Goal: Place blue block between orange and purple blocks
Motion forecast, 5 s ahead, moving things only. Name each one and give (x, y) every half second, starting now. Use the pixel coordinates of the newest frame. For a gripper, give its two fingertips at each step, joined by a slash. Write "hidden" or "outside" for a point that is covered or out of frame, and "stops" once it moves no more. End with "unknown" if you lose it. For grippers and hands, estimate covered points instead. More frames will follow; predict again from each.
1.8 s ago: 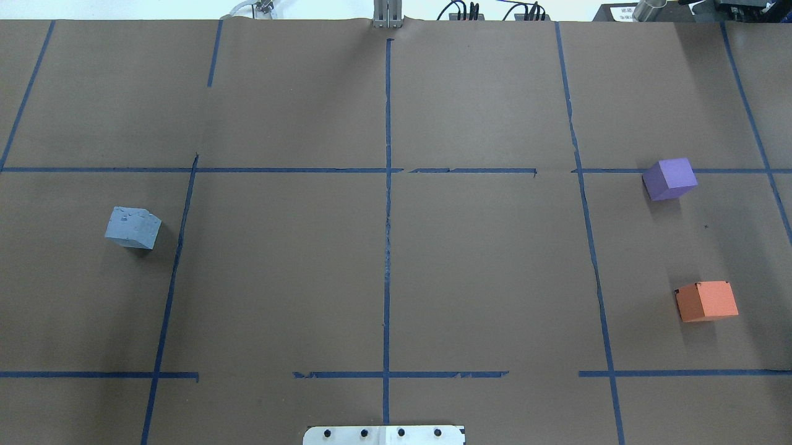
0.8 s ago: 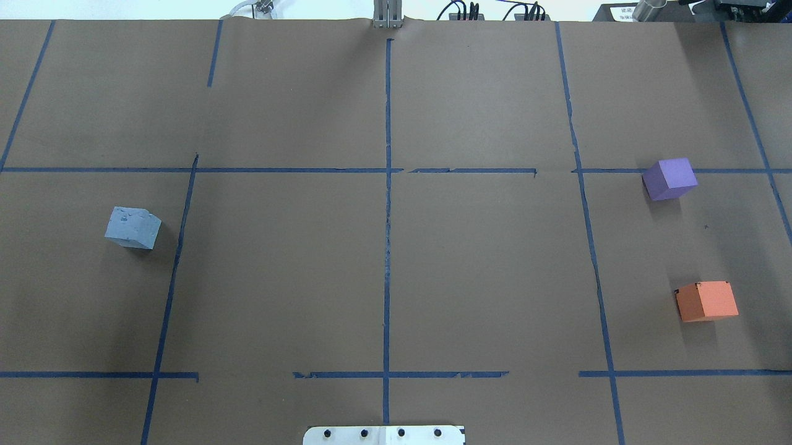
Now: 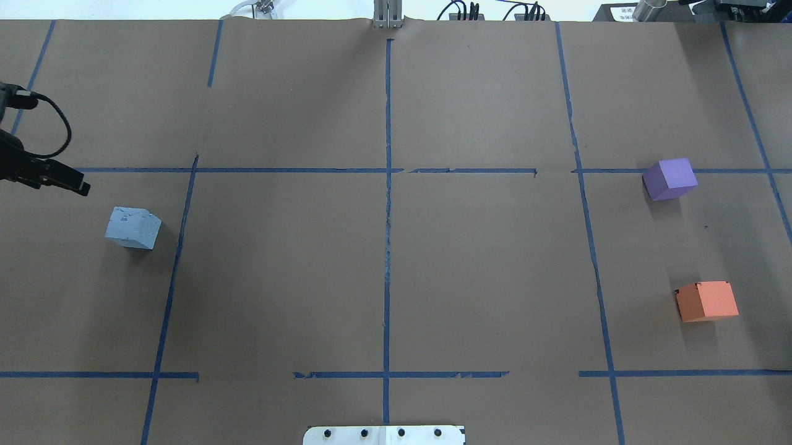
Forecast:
light blue block: (132, 227) (132, 227) (132, 227) (134, 227) (215, 202) (278, 206) (333, 220) (376, 231) stops
robot's left gripper: (43, 183)/(87, 190) (106, 211)/(150, 214) (115, 224)/(159, 227) (122, 226)/(160, 228) (193, 195)/(222, 196) (321, 207)/(350, 205) (361, 231)/(394, 231) (343, 217)/(389, 216) (247, 184)/(297, 188) (79, 142)/(128, 157) outside
robot's right gripper: outside outside outside outside outside outside outside outside outside (691, 168)/(740, 169) (502, 196)/(551, 200)

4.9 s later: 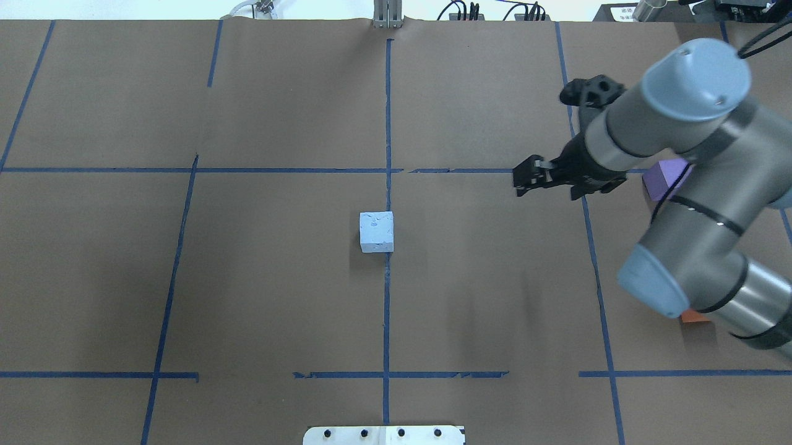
light blue block: (376, 231) (376, 231) (376, 231) (376, 231) (376, 231) (376, 231) (384, 221) (487, 198) (632, 202) (674, 220) (684, 227)
robot's right gripper: (518, 192)/(568, 195) (417, 223)/(467, 228) (361, 219)/(410, 225) (357, 226)/(405, 229) (359, 235)/(404, 235) (356, 237)/(398, 237) (366, 230)/(394, 230) (463, 203)/(493, 201) (616, 211)/(646, 205) (668, 234)/(698, 230) (665, 233)/(692, 232)

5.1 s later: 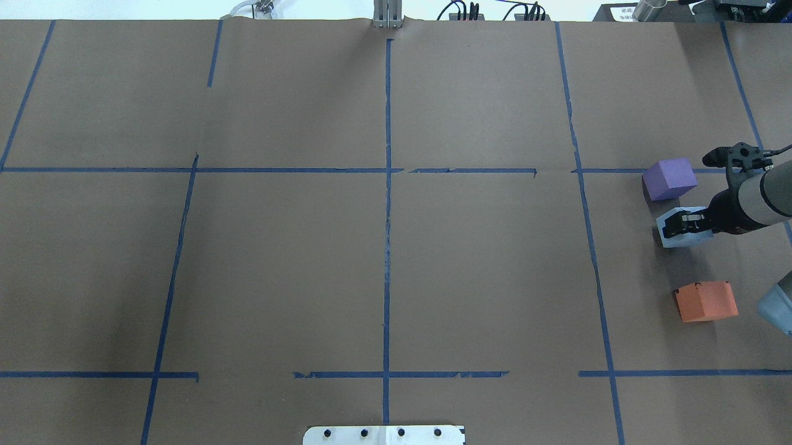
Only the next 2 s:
robot's right gripper: (665, 234)/(692, 233) (660, 234)/(703, 233) (717, 211)/(767, 202) outside outside

